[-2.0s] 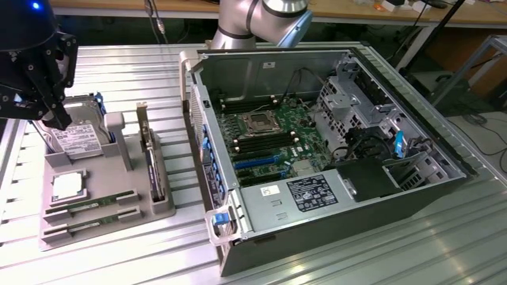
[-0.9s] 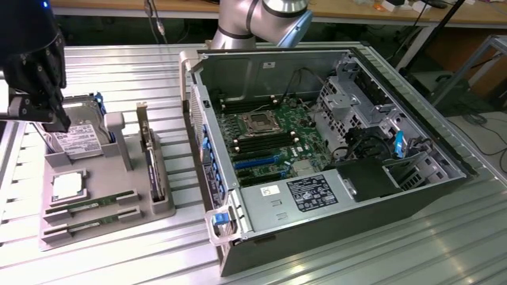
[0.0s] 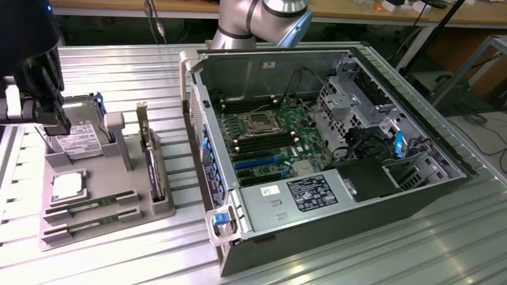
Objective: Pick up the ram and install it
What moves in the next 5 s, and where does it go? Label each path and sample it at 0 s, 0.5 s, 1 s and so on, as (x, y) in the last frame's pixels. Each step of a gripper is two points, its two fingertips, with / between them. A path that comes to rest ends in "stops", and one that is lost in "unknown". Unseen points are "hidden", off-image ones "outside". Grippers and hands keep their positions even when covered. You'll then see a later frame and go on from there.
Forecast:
gripper: (61, 130)/(61, 130) (64, 135)/(64, 135) (67, 143)/(67, 143) (70, 156)/(70, 157) (73, 164)/(73, 164) (77, 165)/(75, 178) (80, 171)/(78, 185) (82, 175)/(80, 192) (83, 179)/(82, 196) (85, 185)/(84, 202) (86, 190)/(86, 207)

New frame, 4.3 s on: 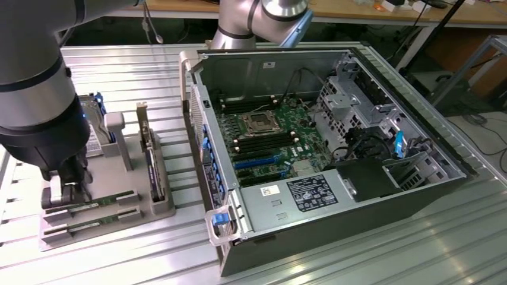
gripper: (84, 183)/(84, 200) (85, 188)/(85, 205) (87, 192)/(87, 209) (88, 199)/(89, 216) (90, 204)/(91, 220) (91, 206)/(93, 223) (93, 211)/(96, 226) (95, 211)/(98, 227) stops

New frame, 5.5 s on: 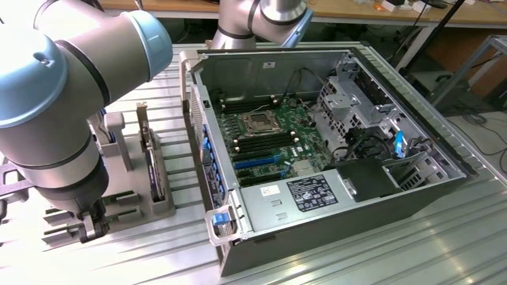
green RAM stick: (93, 223) (93, 223) (93, 223) (93, 223) (93, 223) (93, 223) (92, 222) (88, 218) (82, 212) (74, 205) (66, 198)
gripper: (98, 214)/(101, 229) (98, 215)/(101, 229) (99, 217)/(101, 228) (99, 220)/(100, 225) (99, 221)/(100, 224) (99, 221)/(100, 224) (98, 220)/(99, 222) (95, 216)/(95, 218) (89, 209)/(90, 212) (82, 202)/(83, 204) (76, 195)/(76, 198)

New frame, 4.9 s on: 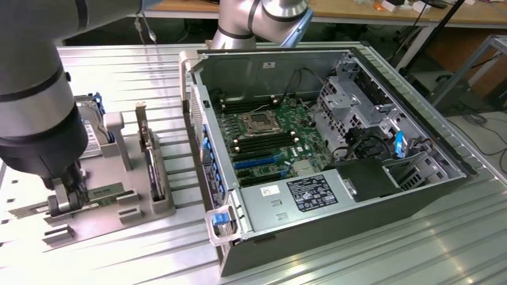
green RAM stick: (68, 200) (55, 187) (43, 174) (32, 161) (49, 155) (66, 150) (93, 142) (122, 135) (147, 129) (170, 123) (190, 119)
gripper: (77, 197)/(78, 199) (66, 185)/(66, 187) (52, 169)/(52, 172) (42, 157)/(42, 160) (44, 153)/(44, 156) (82, 146)/(82, 149) (106, 140)/(106, 142) (133, 133)/(133, 135) (161, 125)/(162, 128) (180, 121)/(181, 123) (197, 117)/(198, 119)

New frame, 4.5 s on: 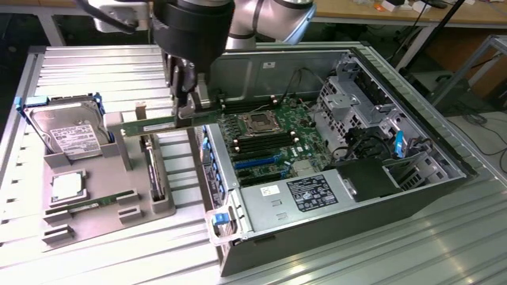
green RAM stick: (170, 123) (190, 119) (209, 114) (229, 109) (248, 105) (260, 102) (271, 100) (282, 98) (293, 96) stops
gripper: (180, 121)/(181, 123) (197, 117)/(198, 119) (214, 113)/(215, 115) (234, 109)/(235, 111) (248, 106)/(249, 108) (264, 102)/(265, 104) (275, 100)/(276, 102) (285, 98)/(286, 100) (297, 96)/(298, 97) stops

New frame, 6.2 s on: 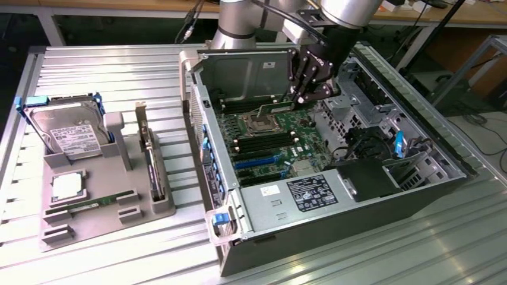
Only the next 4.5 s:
green RAM stick: (291, 106) (288, 109) (285, 112) (283, 116) (280, 118) (276, 121) (273, 124) (272, 127) (271, 130) (270, 132)
gripper: (293, 105)/(294, 107) (292, 109)/(293, 110) (290, 113)/(291, 115) (286, 115)/(287, 117) (287, 115)/(288, 116) (285, 119)/(286, 120) (277, 124)/(278, 125) (276, 127)/(277, 129) stops

